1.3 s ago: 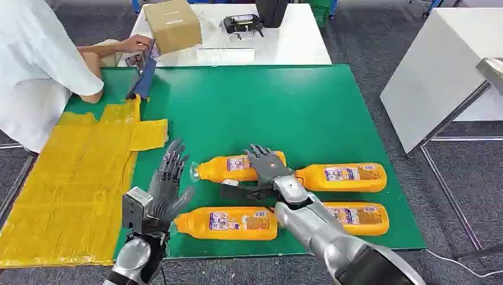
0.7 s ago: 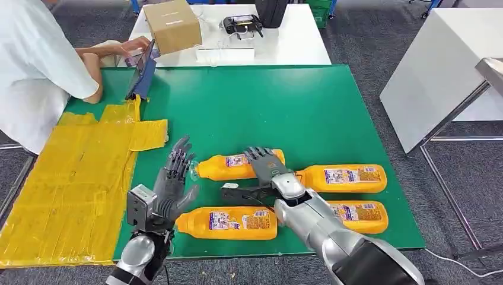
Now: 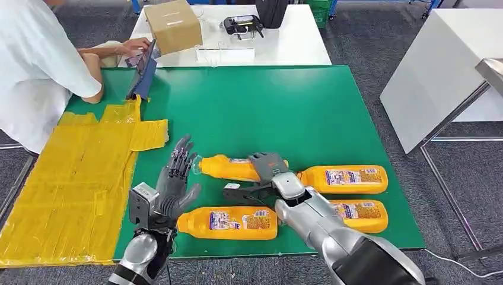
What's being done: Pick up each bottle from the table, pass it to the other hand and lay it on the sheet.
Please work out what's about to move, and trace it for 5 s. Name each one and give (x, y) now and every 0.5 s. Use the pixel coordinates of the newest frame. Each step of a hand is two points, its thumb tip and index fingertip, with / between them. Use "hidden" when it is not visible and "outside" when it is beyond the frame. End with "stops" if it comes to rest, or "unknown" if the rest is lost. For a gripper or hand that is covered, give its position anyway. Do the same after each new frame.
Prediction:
orange detergent bottle: (242, 168) (230, 167) (217, 165) (204, 163) (195, 173) (186, 184) (171, 166) (142, 144) (99, 150) (106, 165) (115, 161)
left robot hand: (199, 186)/(189, 138) (198, 190)/(184, 142) (197, 194)/(179, 147) (196, 198)/(174, 151) (193, 196)/(179, 155) (190, 194)/(183, 158) (184, 175)/(167, 144) (169, 149)/(140, 122) (138, 143)/(119, 117) (144, 159)/(128, 131) (152, 143)/(121, 109)
right robot hand: (244, 183)/(249, 157) (234, 187)/(241, 157) (224, 191)/(233, 158) (215, 195)/(226, 159) (204, 204)/(212, 167) (193, 212)/(199, 175) (195, 222)/(195, 174) (199, 230)/(194, 173) (207, 231)/(201, 178) (215, 229)/(213, 184) (222, 228)/(220, 186)
human hand on the left: outside outside outside outside outside outside outside outside outside (89, 65)/(94, 68) (93, 78)/(97, 78)

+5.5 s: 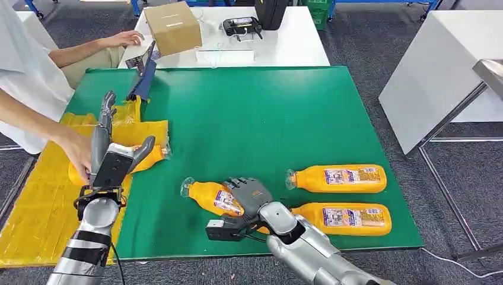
orange detergent bottle: (116, 163) (145, 98) (178, 77) (176, 77) stops
orange detergent bottle: (229, 205) (231, 202) (237, 196) (241, 179) (246, 162) (236, 158) (203, 172) (185, 183) (176, 189) (174, 185) (161, 171)
left robot hand: (152, 139)/(112, 92) (156, 139)/(116, 87) (159, 145)/(117, 91) (168, 159)/(142, 104) (176, 173)/(167, 118) (182, 183)/(184, 127) (184, 187)/(189, 130) (178, 185)/(186, 133) (173, 183)/(182, 144) (174, 177)/(177, 152) (172, 164)/(165, 140)
right robot hand: (224, 218)/(224, 183) (226, 213)/(229, 181) (229, 204)/(236, 174) (236, 192)/(248, 159) (243, 180)/(259, 144) (236, 180)/(252, 140) (208, 199)/(218, 154) (191, 209)/(198, 164) (183, 213)/(188, 170) (182, 218)/(186, 173) (184, 222)/(192, 168)
human hand on the left: (94, 156)/(90, 178) (130, 107)/(152, 118) (173, 85)/(193, 89) (145, 101)/(161, 105) (117, 118)/(129, 122) (101, 128)/(109, 131) (102, 128)/(110, 131) (93, 120)/(101, 124) (86, 115)/(94, 119) stops

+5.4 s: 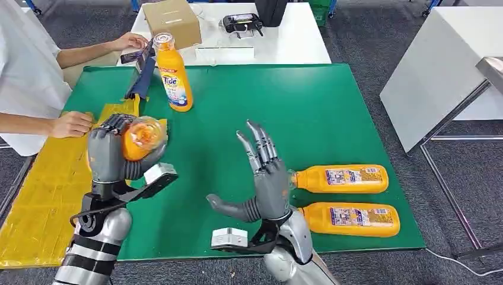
orange detergent bottle: (127, 146) (101, 168) (106, 188) (109, 186) (110, 184) (119, 156) (139, 96) (144, 84) stops
orange detergent bottle: (340, 179) (340, 179) (340, 179) (340, 179) (340, 178) (341, 174) (344, 169) (327, 156) (296, 131) (258, 139) (192, 174)
orange detergent bottle: (345, 219) (345, 219) (345, 219) (345, 219) (347, 221) (352, 225) (354, 228) stops
left robot hand: (163, 146)/(132, 117) (151, 163)/(139, 137) (157, 183)/(143, 157) (153, 179)/(125, 138) (158, 179)/(120, 125) (169, 182)/(132, 123) (174, 179)/(141, 120) (191, 189)/(165, 128) (218, 206)/(204, 143) (221, 205)/(209, 140) (213, 196)/(197, 132)
right robot hand: (208, 198)/(238, 132) (234, 179)/(254, 119) (295, 163)/(306, 116) (314, 184)/(322, 141) (328, 195)/(336, 157) (331, 191)/(342, 157) (334, 184)/(347, 157) (319, 172)/(332, 141) (288, 151)/(307, 118) (251, 167)/(275, 136) (200, 210)/(210, 166)
human hand on the left: (85, 116)/(94, 120) (83, 111)/(90, 116) (87, 111)/(95, 116) (87, 111)/(95, 116) (90, 120)/(98, 128) (106, 121)/(119, 131) (136, 96)/(155, 103) (110, 105)/(127, 110) (62, 125)/(70, 129) stops

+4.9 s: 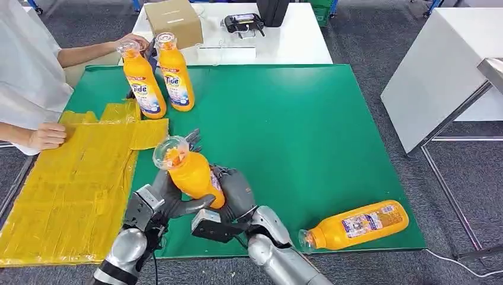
orange detergent bottle: (193, 174) (187, 173) (180, 172) (150, 148) (132, 135) (120, 156) (129, 164) (131, 168) stops
left robot hand: (214, 198)/(198, 131) (208, 191)/(193, 137) (201, 184)/(188, 144) (177, 157)/(157, 124) (161, 147)/(146, 113) (155, 163)/(147, 134) (165, 177)/(146, 143) (158, 175)/(136, 143) (146, 171)/(124, 140) (147, 174)/(125, 143) (151, 177)/(128, 144)
right robot hand: (200, 211)/(211, 167) (196, 208)/(206, 164) (193, 206)/(202, 161) (232, 189)/(228, 143) (260, 188)/(260, 130) (243, 207)/(255, 145) (273, 229)/(265, 180) (311, 261)/(292, 213) (347, 265)/(326, 217) (363, 252)/(349, 204) (356, 245)/(355, 195)
human hand on the right: (141, 47)/(149, 42) (141, 47)/(148, 42) (140, 47)/(147, 42) (140, 47)/(147, 43) (140, 47)/(147, 43) (140, 48)/(147, 43) (141, 49)/(148, 45) (142, 49)/(149, 45) (141, 48)/(148, 44) (133, 37)/(139, 37) (109, 15)/(114, 21)

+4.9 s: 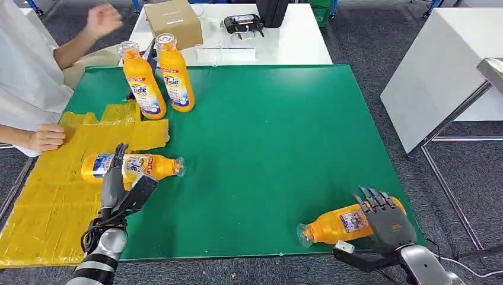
orange detergent bottle: (130, 168) (129, 170) (128, 171) (124, 171) (107, 120) (107, 94) (106, 83) stops
orange detergent bottle: (353, 221) (349, 216) (344, 210) (335, 198) (333, 200) (303, 167) (282, 148) (263, 147) (208, 166) (191, 173) (191, 169)
left robot hand: (149, 177)/(127, 145) (156, 176)/(133, 141) (163, 176)/(140, 137) (168, 174)/(146, 135) (187, 178)/(161, 136) (205, 199)/(188, 150) (217, 206)/(205, 154) (222, 203)/(210, 149) (217, 195)/(196, 146) (212, 193)/(186, 152) (211, 189)/(185, 152)
right robot hand: (358, 248)/(355, 196) (352, 235)/(355, 189) (346, 221)/(354, 181) (346, 217)/(351, 183) (346, 216)/(346, 183) (319, 190)/(321, 153) (286, 173)/(300, 140) (258, 174)/(279, 148) (210, 206)/(226, 173) (197, 213)/(209, 178) (196, 209)/(211, 174)
human hand on the left: (58, 126)/(65, 130) (61, 122)/(68, 126) (63, 118)/(71, 122) (111, 153)/(109, 183) (94, 106)/(108, 132) (103, 101)/(120, 113) (91, 110)/(103, 115) (81, 117)/(89, 121) (73, 120)/(81, 124) stops
human hand on the right: (116, 16)/(122, 23) (81, 10)/(85, 11) (46, 4)/(47, 0) outside outside outside (109, 15)/(117, 20) (131, 35)/(138, 34) (139, 42)/(146, 40) stops

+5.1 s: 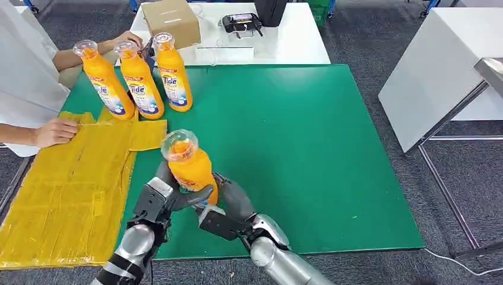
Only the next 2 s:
orange detergent bottle: (191, 168) (119, 125) (86, 143) (94, 170) (98, 163)
left robot hand: (211, 188)/(185, 151) (141, 140)/(112, 110) (113, 151)/(99, 120) (128, 181)/(112, 144) (138, 185)/(116, 131)
right robot hand: (196, 208)/(212, 173) (281, 199)/(307, 139) (325, 195)/(359, 133) (315, 187)/(365, 134) (310, 190)/(363, 140)

